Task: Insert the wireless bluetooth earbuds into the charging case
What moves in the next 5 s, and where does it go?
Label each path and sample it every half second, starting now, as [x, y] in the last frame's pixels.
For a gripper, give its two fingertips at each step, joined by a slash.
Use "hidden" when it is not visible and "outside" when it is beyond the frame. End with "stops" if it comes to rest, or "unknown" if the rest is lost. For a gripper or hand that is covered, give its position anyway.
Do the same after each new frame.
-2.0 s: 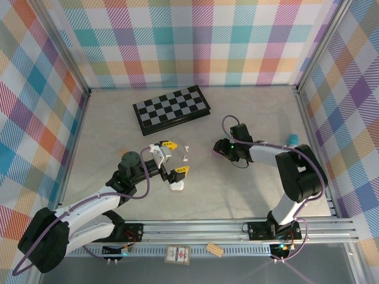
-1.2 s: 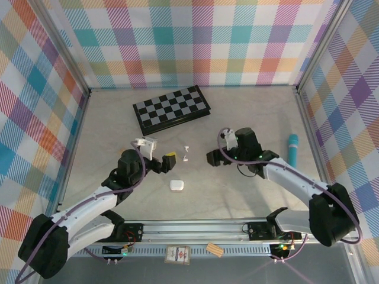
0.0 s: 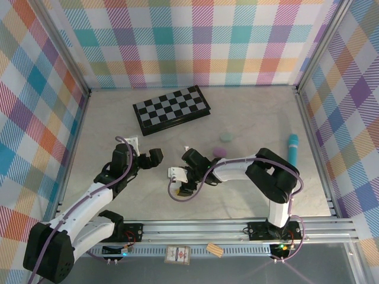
white charging case: [176, 185] [179, 183] [186, 169] [189, 168] [191, 171] [194, 174] [195, 175] [192, 173] [176, 165] [161, 157] [153, 153]
robot's left gripper: [141, 153]/[159, 151] [145, 154]/[162, 153] [175, 163]/[183, 164] [184, 170]/[189, 170] [188, 169]/[190, 170] [190, 175]/[191, 179] [196, 176]/[196, 180] [190, 176]/[191, 180] [174, 167]/[176, 170] [156, 156]/[159, 158] [152, 158]/[156, 160]
robot's right gripper: [177, 192]/[177, 178] [183, 186]/[183, 178] [188, 170]/[190, 160] [189, 171]/[191, 161] [189, 174]/[191, 161] [198, 175]/[202, 153] [199, 177]/[204, 155] [203, 166]/[212, 144] [196, 153]/[211, 143] [185, 142]/[198, 139] [181, 156]/[190, 155]

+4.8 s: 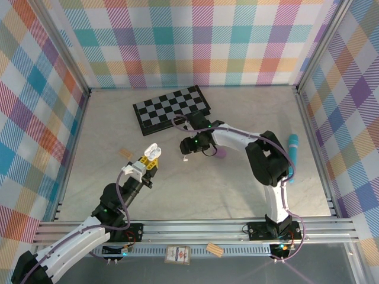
white earbud: [185, 159] [185, 159] [184, 160] [184, 162] [187, 167] [188, 167] hidden hidden hidden hidden [182, 176]
robot's right gripper: [184, 151]/[193, 148] [179, 159]/[186, 158] [178, 154]/[186, 153] [177, 158]/[184, 157] [178, 167]/[185, 166] [180, 163]/[188, 161] [180, 168]/[189, 165] [184, 174]/[192, 171] [179, 168]/[187, 166] [181, 179]/[189, 175] [176, 172]/[183, 169]

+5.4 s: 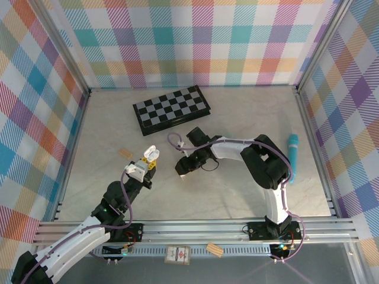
white charging case: [152, 154] [152, 154] [152, 154] [153, 156] [166, 156] [173, 154] [173, 154] [172, 154] [172, 153] stops
white earbud: [182, 176] [180, 179] [180, 179] [181, 179] hidden hidden hidden hidden hidden [172, 152] [171, 153]
robot's left gripper: [150, 158]/[154, 160] [150, 158]/[154, 160] [150, 158]/[154, 160] [152, 159]/[155, 161] [163, 160]/[166, 162] [171, 158]/[174, 160] [172, 158]/[175, 160] [172, 157]/[175, 159] [172, 156]/[175, 158] [173, 155]/[175, 157] [169, 154]/[172, 157]
robot's right gripper: [177, 174]/[182, 171] [178, 178]/[182, 176] [179, 178]/[183, 176] [182, 176]/[185, 175] [195, 158]/[198, 155] [187, 149]/[190, 145] [175, 150]/[177, 147] [172, 152]/[175, 149] [171, 155]/[173, 151] [177, 157]/[185, 145] [194, 139]/[208, 134]

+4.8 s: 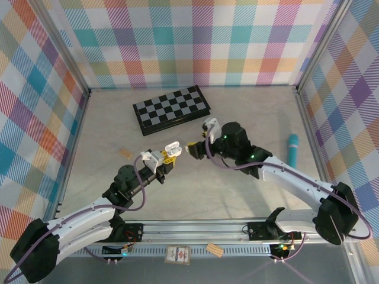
white charging case: [173, 150] [171, 152] [170, 153] [169, 154] [168, 154] [169, 155] [167, 155] [164, 155] stops
white earbud: [172, 152] [170, 153] [168, 155] [167, 156] [166, 156] [167, 157] [166, 157] [163, 156] stops
white earbud: [187, 149] hidden hidden hidden [184, 152] [183, 158] hidden [178, 163] [179, 164] hidden hidden
robot's left gripper: [172, 154]/[174, 156] [167, 156]/[170, 158] [168, 158]/[170, 160] [168, 158]/[170, 161] [167, 158]/[169, 161] [167, 158]/[169, 161] [166, 159]/[169, 161] [163, 158]/[165, 160] stops
robot's right gripper: [189, 145]/[202, 135] [187, 145]/[199, 144] [179, 145]/[188, 144] [178, 161]/[186, 159] [177, 152]/[185, 149] [173, 154]/[180, 152] [176, 164]/[181, 162] [177, 162]/[183, 158] [168, 159]/[174, 156] [174, 172]/[180, 168] [177, 176]/[182, 173]

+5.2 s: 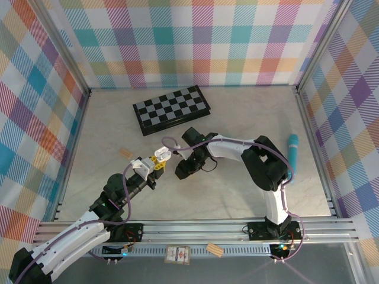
white charging case: [163, 155] [163, 156] [163, 156] [163, 156] [163, 156] [163, 156] [170, 159] [173, 159] [172, 159] [173, 160] [175, 161]
white earbud: [161, 157] [161, 157] [161, 157] [161, 157] [161, 157] [162, 158] [168, 160] [171, 160] [170, 161] [171, 162] [173, 163]
white earbud: hidden [180, 175] [180, 177] [180, 178] [181, 178] hidden hidden [179, 156] hidden hidden hidden
robot's left gripper: [161, 159]/[164, 161] [161, 159]/[164, 162] [162, 159]/[164, 162] [161, 159]/[164, 162] [161, 159]/[164, 162] [162, 160]/[165, 162] [169, 163]/[172, 165] [172, 162]/[174, 165] stops
robot's right gripper: [178, 178]/[184, 174] [174, 173]/[179, 169] [176, 176]/[180, 173] [177, 176]/[180, 174] [180, 175]/[183, 173] [190, 157]/[192, 155] [186, 149]/[188, 146] [180, 156]/[181, 151] [178, 158]/[180, 153] [176, 167]/[179, 154] [175, 146]/[185, 134]

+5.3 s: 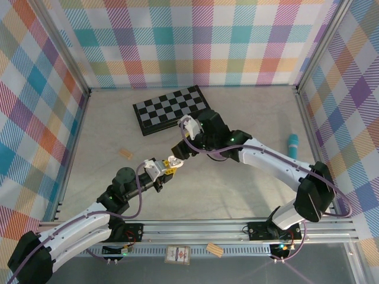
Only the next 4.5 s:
robot's right gripper: [172, 150]/[182, 140] [177, 161]/[187, 147] [181, 161]/[191, 147] [183, 161]/[194, 146] [179, 157]/[189, 145] [177, 151]/[188, 140] [173, 151]/[185, 142] [182, 161]/[191, 147] [185, 172]/[186, 158] [182, 169]/[182, 163]

